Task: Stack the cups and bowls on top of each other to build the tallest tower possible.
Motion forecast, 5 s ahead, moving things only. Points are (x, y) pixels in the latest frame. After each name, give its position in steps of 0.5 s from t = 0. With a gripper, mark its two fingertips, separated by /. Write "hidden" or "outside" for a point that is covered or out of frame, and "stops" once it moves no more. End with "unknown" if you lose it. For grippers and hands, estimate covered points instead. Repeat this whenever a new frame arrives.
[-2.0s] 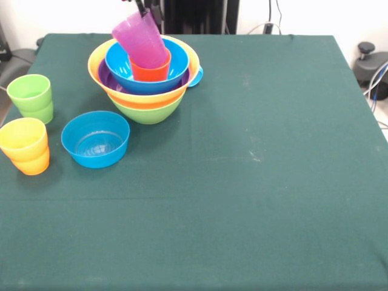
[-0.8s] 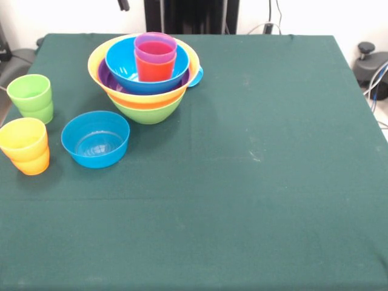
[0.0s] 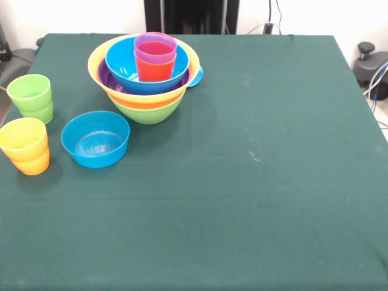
red gripper with black fingers: outside outside outside (220, 5)/(258, 0) (234, 38)/(270, 27) (251, 75)/(287, 62) (223, 80)/(261, 71) (163, 66)/(203, 64) (113, 55)/(157, 57) (84, 55)/(130, 59) (71, 79)/(115, 81)

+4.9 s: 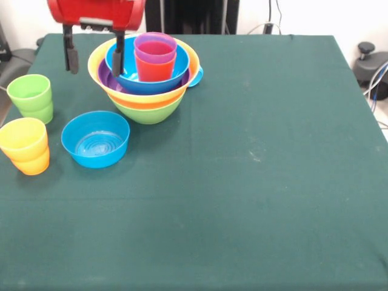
red gripper with black fingers: (73, 73)/(117, 76) (65, 99)/(107, 101) (65, 109)/(107, 112) (59, 108)/(101, 112) (54, 107)/(96, 111) (54, 106)/(97, 109) (48, 100)/(92, 103) (40, 96)/(85, 100) (37, 95)/(81, 99) (44, 92)/(86, 96) (44, 83)/(84, 86)

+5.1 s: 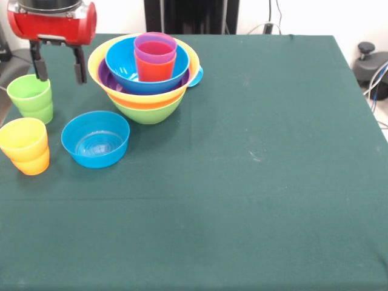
red gripper with black fingers: (43, 81)/(82, 84) (29, 75)/(66, 79) (28, 76)/(65, 80) (31, 94)/(68, 97) (44, 106)/(79, 108) (62, 104)/(96, 104) (60, 95)/(93, 96) (46, 83)/(80, 85) (39, 77)/(72, 79) (39, 77)/(73, 80) (36, 71)/(68, 73)

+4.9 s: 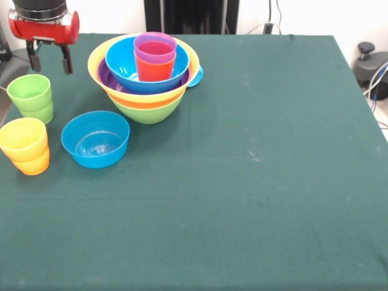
red gripper with black fingers: (37, 72)/(69, 74) (34, 69)/(65, 72) (38, 72)/(69, 74) (41, 74)/(71, 76) (41, 76)/(72, 79) (38, 84)/(69, 86) (36, 94)/(68, 95) (36, 97)/(68, 98) (21, 84)/(53, 86) (2, 61)/(30, 64) (0, 54)/(28, 57)

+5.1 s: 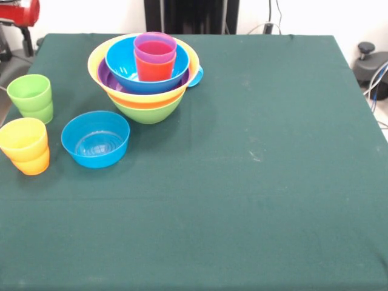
red gripper with black fingers: (0, 55)/(29, 57) (13, 60)/(44, 62) (28, 72)/(58, 73) (45, 81)/(74, 81) (53, 85)/(81, 84) (47, 86)/(76, 84) (32, 77)/(63, 76) (21, 70)/(54, 70) (19, 69)/(53, 70) (24, 72)/(57, 73) (38, 79)/(70, 78)

